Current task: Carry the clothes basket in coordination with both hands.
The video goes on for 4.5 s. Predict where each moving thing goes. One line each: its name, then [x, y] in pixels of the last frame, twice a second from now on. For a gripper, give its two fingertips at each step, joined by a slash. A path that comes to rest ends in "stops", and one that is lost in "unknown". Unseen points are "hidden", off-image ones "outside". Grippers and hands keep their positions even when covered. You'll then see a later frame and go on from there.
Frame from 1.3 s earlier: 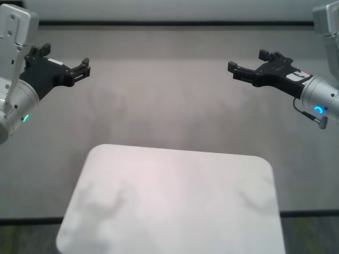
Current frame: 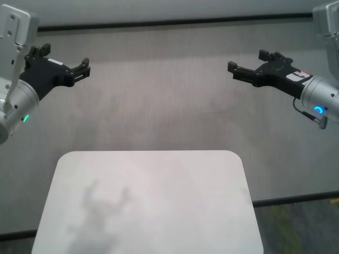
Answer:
robot's left gripper: [49, 38]/[85, 52] [49, 38]/[85, 52] [49, 38]/[85, 52] [49, 38]/[85, 52] [49, 38]/[85, 52] [49, 40]/[85, 54] [51, 77]/[85, 88] [62, 118]/[93, 130] [67, 124]/[97, 137] [66, 122]/[96, 135]
robot's right gripper: [229, 66]/[256, 55] [229, 66]/[256, 55] [229, 66]/[256, 55] [229, 66]/[256, 55] [229, 66]/[256, 55] [227, 67]/[254, 57] [211, 98]/[237, 89] [202, 141]/[226, 133] [203, 150]/[226, 143] [203, 147]/[227, 140]

